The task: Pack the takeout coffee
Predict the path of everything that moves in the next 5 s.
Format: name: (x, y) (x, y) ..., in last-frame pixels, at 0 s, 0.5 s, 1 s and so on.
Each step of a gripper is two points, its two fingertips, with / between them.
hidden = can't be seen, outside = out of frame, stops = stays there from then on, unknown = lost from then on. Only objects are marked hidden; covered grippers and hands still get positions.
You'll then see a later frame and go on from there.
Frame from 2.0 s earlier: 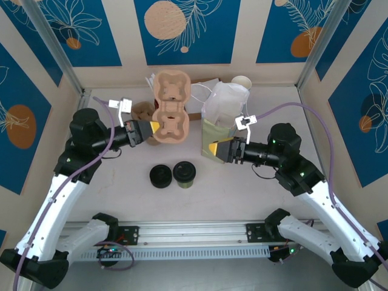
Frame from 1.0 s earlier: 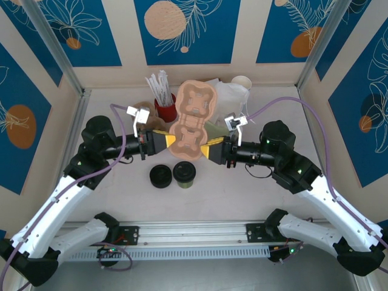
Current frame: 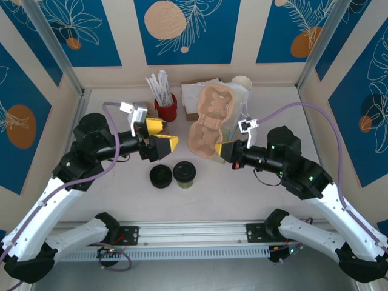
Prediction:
brown pulp cup carrier: (211, 121) (205, 130) (200, 139) (196, 144) (196, 145) (196, 146) (197, 146) (198, 143) (200, 134) (205, 126) (209, 120)
robot's left gripper: (167, 125)/(178, 138) (170, 114)/(183, 133) (186, 125)/(194, 149) (191, 131)/(195, 152) (195, 136)/(197, 153) (198, 138)/(200, 152) (198, 141)/(199, 152) (198, 141)/(199, 150) (198, 132)/(200, 142) (205, 121)/(208, 130) (208, 115)/(211, 124)
robot's right gripper: (217, 146)/(217, 145) (221, 155)/(221, 155) (210, 162)/(210, 162) (207, 162)/(207, 162) (207, 163)/(207, 163) (208, 163)/(208, 163) (209, 164)/(209, 164) (212, 163)/(217, 162) (241, 127)/(253, 130) (243, 111)/(254, 116) (236, 111)/(240, 113)

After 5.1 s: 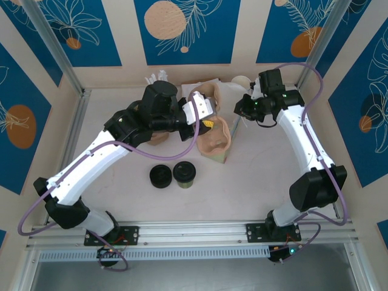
brown pulp cup carrier: (210, 119) (220, 118) (225, 126) (225, 131) (224, 135) (224, 138) (226, 138) (225, 138) stops
green and white paper bag: (222, 121) (222, 125) (219, 144) (222, 148) (225, 151) (226, 152) (227, 152) (225, 151) stops
robot's left gripper: (209, 114)/(212, 123) (219, 113)/(222, 122) (225, 121)/(228, 129) (226, 128)/(228, 135) (225, 136)/(228, 142) (223, 137)/(225, 143) (223, 137)/(226, 143) (223, 135)/(226, 141) stops
robot's right gripper: (236, 111)/(239, 112) (239, 114)/(240, 114) (239, 132)/(239, 132) (239, 140)/(240, 140) (240, 139)/(244, 140) (242, 136)/(249, 139) (247, 140)/(255, 142) (245, 155)/(254, 158) (241, 157)/(249, 160) (240, 161)/(247, 163) (240, 164)/(247, 165)

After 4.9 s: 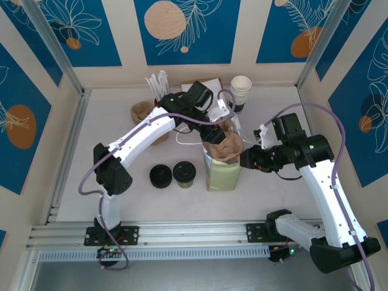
brown pulp cup carrier: (223, 135) (222, 136) (221, 138) (221, 141) (220, 141) (220, 142) (219, 142) (218, 144) (217, 146) (217, 150) (218, 156)
robot's left gripper: (221, 135)/(224, 140) (220, 135)/(223, 139) (218, 138)/(220, 143) (220, 140)/(221, 146) (220, 141)/(222, 148) (220, 144)/(221, 150) (221, 146)/(222, 153) (222, 145)/(223, 154) (222, 141)/(225, 157) (223, 136)/(227, 153) (226, 125)/(231, 143)
robot's right gripper: (239, 163)/(247, 165) (241, 161)/(249, 162) (244, 146)/(253, 149) (240, 139)/(248, 142) (240, 138)/(247, 140) stops

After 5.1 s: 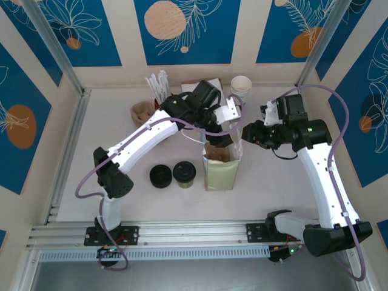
brown pulp cup carrier: (218, 156) (218, 157) (218, 157) (221, 152) (224, 148) (221, 144) (222, 146) (226, 148) (234, 153) (233, 155) (230, 155)
green and white paper bag: (221, 149) (221, 149) (221, 149) (224, 147) (226, 145) (226, 142) (227, 146) (228, 147) stops
robot's left gripper: (226, 122)/(231, 141) (221, 104)/(231, 126) (188, 106)/(204, 126) (179, 108)/(196, 126) (178, 107)/(195, 125) (177, 108)/(195, 126) (176, 109)/(194, 126) (176, 110)/(194, 127) (176, 112)/(195, 128) (175, 112)/(194, 127) (173, 120)/(192, 134)
robot's right gripper: (243, 136)/(249, 138) (245, 127)/(254, 131) (236, 122)/(247, 125) (231, 124)/(238, 126) (235, 121)/(236, 121) (239, 123)/(239, 123) (240, 121)/(240, 121) (245, 125)/(245, 125) (254, 125)/(254, 126) (253, 127)/(253, 128) (248, 125)/(253, 132)

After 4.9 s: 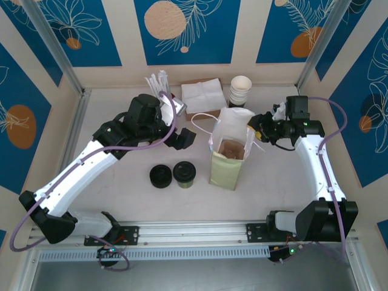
robot's left gripper: (174, 119)/(193, 133) (166, 130)/(186, 142) (158, 144)/(179, 151) (166, 164)/(187, 170) (171, 165)/(192, 171) (173, 169)/(193, 175) (174, 169)/(193, 175) (175, 169)/(193, 174) (177, 168)/(194, 173) stops
robot's right gripper: (248, 125)/(252, 131) (256, 116)/(264, 124) (255, 121)/(263, 128) (251, 123)/(260, 130) (250, 125)/(258, 132) stops

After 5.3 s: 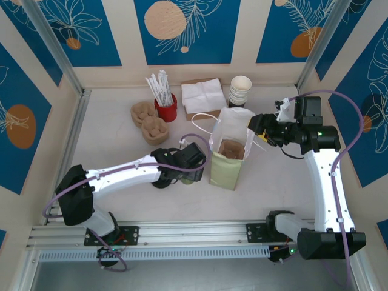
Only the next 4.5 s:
green coffee cup with black lid: (187, 171) (187, 170) (186, 170) (182, 166) (179, 153) (178, 136) (192, 130) (200, 129) (206, 128) (207, 129)
robot's left gripper: (178, 166)/(197, 171) (179, 165)/(196, 170) (180, 164)/(196, 169) (173, 162)/(190, 167) (169, 147)/(187, 152) (161, 132)/(181, 138) (174, 123)/(194, 131) (187, 119)/(206, 128) (190, 120)/(209, 129) (194, 121)/(213, 129)
robot's right gripper: (248, 125)/(256, 132) (248, 125)/(256, 132) (248, 125)/(256, 132) (255, 119)/(263, 126) (254, 108)/(263, 113) (239, 100)/(250, 101) (231, 110)/(240, 107) (231, 112)/(236, 110) (233, 112)/(244, 107) (234, 114)/(237, 112)

